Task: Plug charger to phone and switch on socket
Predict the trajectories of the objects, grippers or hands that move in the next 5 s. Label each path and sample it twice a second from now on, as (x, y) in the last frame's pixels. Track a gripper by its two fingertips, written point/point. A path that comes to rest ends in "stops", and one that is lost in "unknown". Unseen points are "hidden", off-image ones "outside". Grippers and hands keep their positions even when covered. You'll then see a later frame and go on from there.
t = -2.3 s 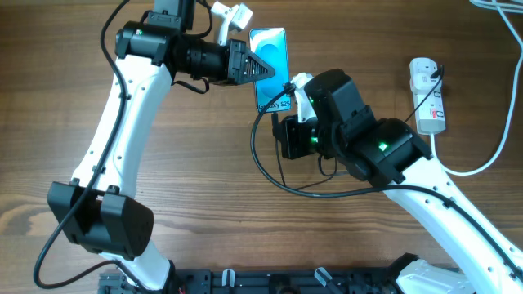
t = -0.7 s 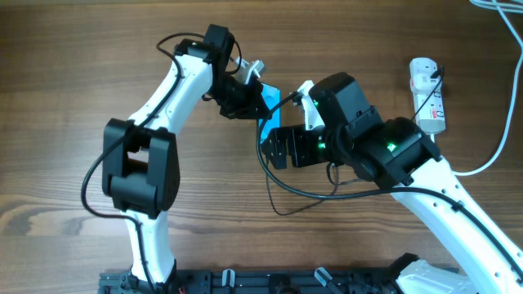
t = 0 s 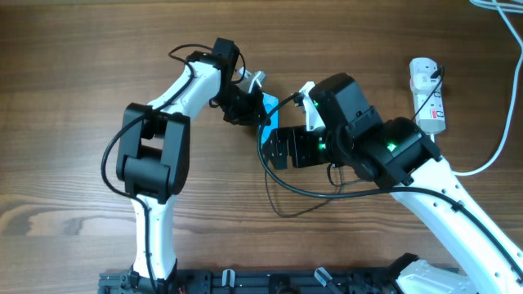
robot's left gripper: (268, 124)/(270, 124) (256, 129)/(271, 127) (230, 129)/(260, 120) (186, 91)/(224, 80) stops
robot's right gripper: (266, 148)/(306, 143) (275, 150)/(317, 148) (337, 131)/(381, 145) (442, 100)/(475, 131) (458, 92)/(485, 122) (451, 91)/(476, 120) (444, 96)/(469, 123) (440, 93)/(465, 120) (440, 93)/(465, 120) (437, 95)/(464, 121) (427, 115)/(455, 142)

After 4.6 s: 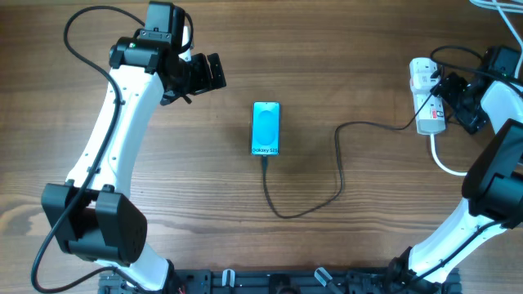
robot's right gripper: (437, 96)/(463, 122) (429, 120)/(458, 148) (433, 126)/(469, 156) (408, 167)/(444, 195) (407, 173)/(440, 203) (409, 171)/(438, 204) (409, 171)/(438, 204) (409, 171)/(438, 204) (412, 167)/(442, 200) (393, 148)/(432, 162) (376, 154)/(417, 154)

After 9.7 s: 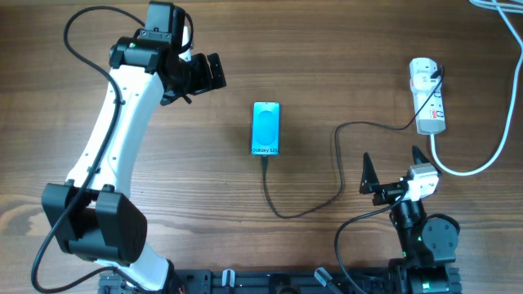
robot's left gripper: (184, 92)/(222, 80) (184, 92)/(222, 80) (184, 92)/(222, 80) (184, 92)/(222, 80) (184, 92)/(222, 80) (173, 95)/(213, 84) (166, 108)/(208, 97) (169, 133)/(210, 122) (167, 151)/(207, 140) (172, 147)/(210, 138) (183, 147)/(220, 148)

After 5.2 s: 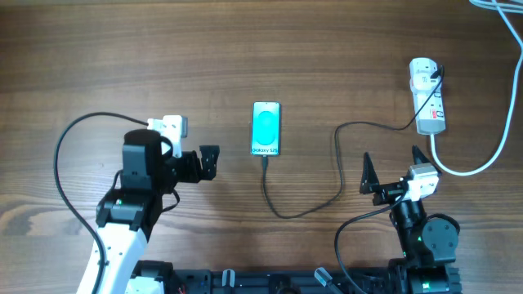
robot's left gripper: (181, 148)/(218, 150) (188, 154)/(222, 163) (186, 156)/(221, 168) (178, 157)/(215, 168) (176, 158)/(214, 168) (170, 155)/(209, 165) (162, 154)/(203, 162) (150, 154)/(192, 159) (148, 153)/(191, 159) (141, 155)/(185, 157) (143, 155)/(187, 157)

